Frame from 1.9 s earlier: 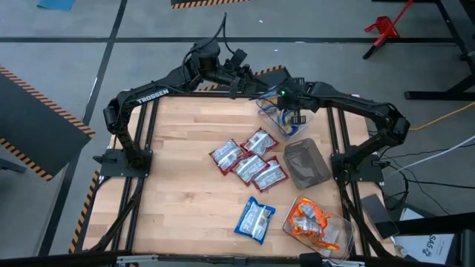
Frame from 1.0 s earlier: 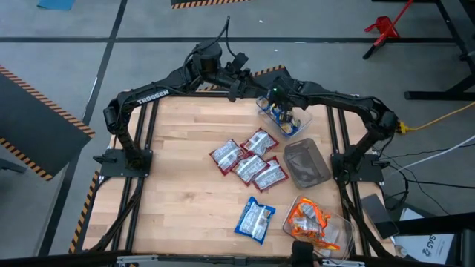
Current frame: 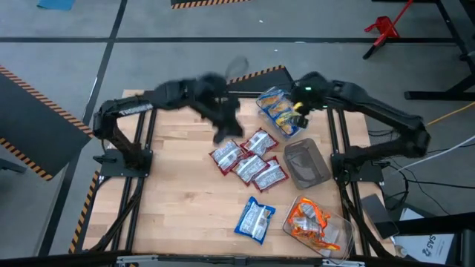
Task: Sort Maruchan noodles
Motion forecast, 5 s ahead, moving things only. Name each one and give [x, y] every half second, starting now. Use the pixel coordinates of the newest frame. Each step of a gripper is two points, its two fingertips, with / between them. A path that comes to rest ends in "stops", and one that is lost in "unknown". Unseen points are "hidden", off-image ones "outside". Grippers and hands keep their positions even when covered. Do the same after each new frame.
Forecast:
blue noodle packet: [255, 220] [255, 220] [255, 220] [255, 220] [255, 220] [253, 217] [249, 210] [246, 205] stops
robot's left gripper: [245, 131]/[245, 136] [236, 190]/[235, 198] [242, 212]/[240, 222] [245, 220]/[239, 232] [252, 209]/[247, 221] [258, 211]/[254, 224] [255, 214]/[250, 225] [237, 184]/[236, 197] [236, 211]/[231, 223] [242, 204]/[237, 215] [240, 205]/[237, 213]
robot's right gripper: [292, 105]/[293, 102] [298, 118]/[299, 108] [300, 124]/[302, 107] [299, 122]/[302, 105] [300, 123]/[302, 106] [300, 123]/[302, 106] [300, 122]/[303, 105] [300, 122]/[303, 105] [300, 124]/[302, 107] [298, 131]/[300, 115] [297, 131]/[300, 115]

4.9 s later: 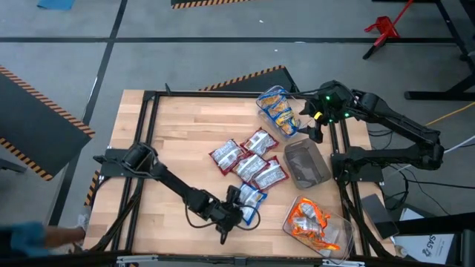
blue noodle packet: [248, 203] [247, 202] [250, 192] [260, 166] [275, 124] [284, 105] [285, 119] [284, 131] [282, 142] [277, 151] [277, 153]
robot's left gripper: [241, 204]/[238, 213] [243, 208]/[242, 211] [247, 197]/[247, 198] [256, 167]/[256, 167] [281, 110]/[281, 110] [289, 104]/[289, 105] [292, 113]/[292, 113] [291, 110]/[292, 110] [291, 116]/[291, 116] [284, 115]/[284, 115] [278, 155]/[278, 155]
robot's right gripper: [297, 131]/[300, 115] [297, 130]/[300, 115] [298, 134]/[298, 118] [307, 135]/[306, 118] [314, 133]/[313, 116] [316, 133]/[315, 116] [315, 131]/[315, 114] [315, 119]/[322, 104] [304, 119]/[309, 103] [300, 131]/[301, 114] [299, 143]/[300, 126]

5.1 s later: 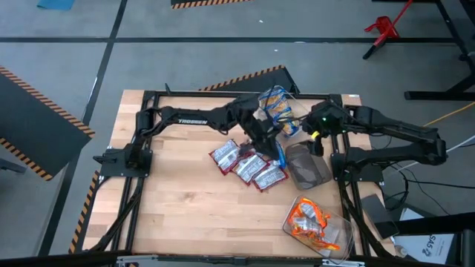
blue noodle packet: [277, 154] [277, 154] [277, 154] [277, 154] [277, 154] [277, 154] [276, 153] [276, 150] [282, 120] [286, 112] [287, 117]
robot's left gripper: [279, 159]/[278, 160] [300, 185]/[294, 195] [282, 139]/[279, 148] [278, 139]/[274, 146] [277, 138]/[273, 145] [277, 142]/[273, 148] [277, 147]/[276, 148] [276, 140]/[276, 140] [281, 106]/[281, 106] [288, 94]/[288, 94] [291, 100]/[291, 100]
robot's right gripper: [299, 143]/[300, 126] [300, 142]/[301, 125] [300, 142]/[302, 125] [299, 141]/[301, 125] [298, 141]/[300, 124] [298, 141]/[300, 124] [297, 140]/[299, 123] [297, 139]/[300, 123] [305, 124]/[313, 109] [313, 118]/[323, 103] [312, 118]/[322, 103]

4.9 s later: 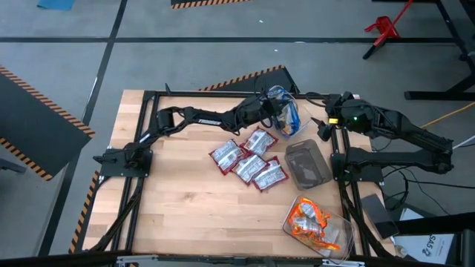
blue noodle packet: [287, 117] [287, 119] [286, 118] [283, 117] [279, 116] stops
robot's left gripper: [291, 100]/[291, 100] [288, 104]/[288, 104] [286, 114]/[287, 118] [269, 120]/[270, 124] [259, 124]/[260, 128] [251, 134]/[252, 139] [231, 157]/[232, 164] [217, 154]/[219, 165] [211, 147]/[213, 159] [221, 150]/[223, 161] [222, 154]/[222, 155]
robot's right gripper: [312, 118]/[322, 103] [310, 118]/[320, 103] [309, 121]/[318, 106] [294, 109]/[307, 98] [280, 119]/[291, 108] [286, 111]/[298, 100] [312, 112]/[324, 102] [315, 117]/[326, 107] [315, 118]/[327, 107] [316, 119]/[328, 108] [314, 123]/[325, 112]

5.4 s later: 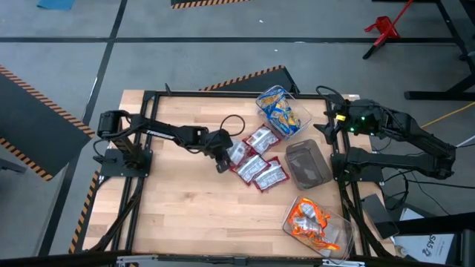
red noodle packet: [236, 152] [255, 142] [283, 145] [306, 150] [304, 153] [300, 162] stops
robot's left gripper: [228, 157]/[228, 158] [253, 148]/[253, 148] [280, 138]/[280, 138] [305, 154]/[305, 154] [302, 153]/[302, 155] [294, 158]/[295, 165] [258, 171]/[256, 178] [251, 179]/[249, 186] [249, 196]/[246, 203] [260, 181]/[260, 188] [259, 188]/[256, 197]

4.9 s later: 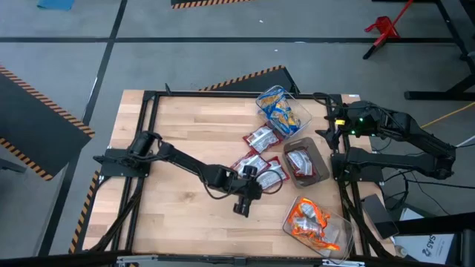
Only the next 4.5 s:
red noodle packet: [250, 167] [250, 166] [248, 163] [245, 160] [251, 160] [281, 158] [295, 139] [310, 145] [303, 147] [300, 148]
robot's left gripper: [259, 188]/[257, 197] [256, 178]/[254, 190] [252, 175]/[251, 186] [245, 168]/[247, 174] [246, 172]/[246, 172] [272, 158]/[272, 158] [290, 141]/[290, 141] [306, 145]/[306, 145] [302, 149]/[302, 152] [302, 150]/[303, 157]

